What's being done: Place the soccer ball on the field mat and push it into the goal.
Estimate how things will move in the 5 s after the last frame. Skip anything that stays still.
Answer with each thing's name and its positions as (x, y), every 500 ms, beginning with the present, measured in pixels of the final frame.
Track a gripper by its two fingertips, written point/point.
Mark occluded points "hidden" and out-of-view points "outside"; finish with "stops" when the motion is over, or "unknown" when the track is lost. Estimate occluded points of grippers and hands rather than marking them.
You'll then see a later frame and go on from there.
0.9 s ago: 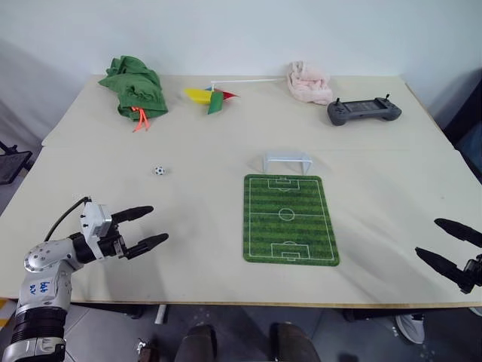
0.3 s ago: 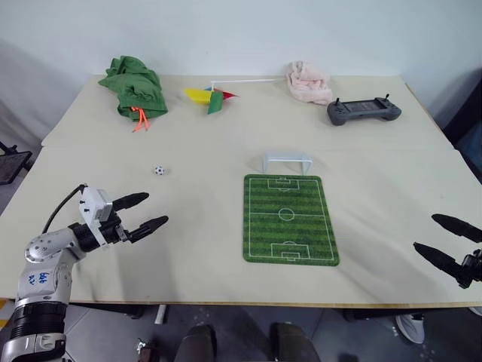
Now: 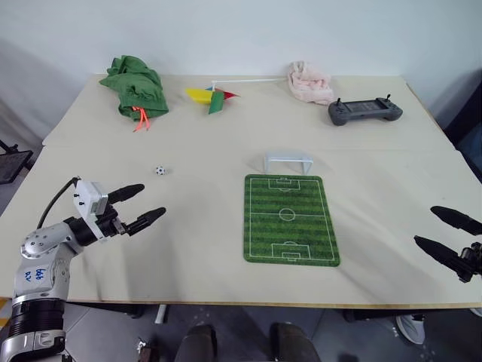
small black-and-white soccer ball: (160, 170) (163, 170) (160, 170) (151, 174) hidden hidden hidden hidden hidden hidden hidden
left gripper: (145, 186)/(166, 210) (114, 153)/(146, 167) (136, 152)/(164, 163) (147, 161)/(172, 172) (157, 166)/(167, 171) (164, 165)/(172, 173) (172, 164)/(177, 174) (188, 165)/(192, 177) (231, 191)/(235, 203) (274, 216)/(278, 229) (308, 241)/(312, 255)
right gripper: (430, 209)/(414, 237) (429, 204)/(413, 234) (423, 207)/(407, 239) (425, 217)/(407, 250) (426, 218)/(408, 250) (427, 214)/(409, 247) (428, 211)/(409, 243) (429, 210)/(410, 241) (428, 217)/(411, 250) (426, 225)/(412, 259) (427, 232)/(413, 268)

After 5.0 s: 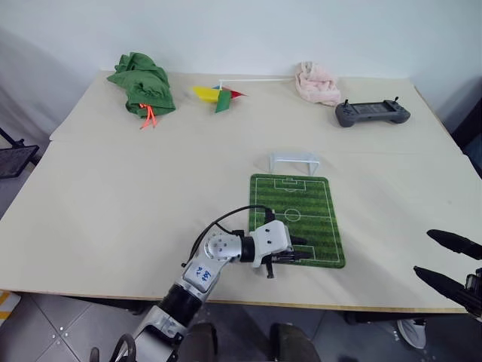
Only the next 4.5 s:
small black-and-white soccer ball: hidden hidden (297, 254) (297, 255) (296, 256) (296, 255) (297, 253) (302, 206) (298, 167) (297, 160)
left gripper: (308, 241)/(312, 255) (313, 242)/(316, 256) (317, 242)/(321, 259) (316, 234)/(324, 270) (304, 244)/(307, 267) (301, 268)/(301, 275) (310, 265)/(310, 271) (309, 212)/(311, 216) (288, 189)/(290, 193) (248, 205)/(251, 209)
right gripper: (427, 232)/(413, 268) (430, 232)/(415, 266) (432, 231)/(416, 265) (432, 228)/(415, 262) (433, 227)/(419, 263) (435, 235)/(425, 273) (437, 247)/(430, 288) (438, 248)/(430, 290) (441, 236)/(431, 276) (441, 220)/(431, 255)

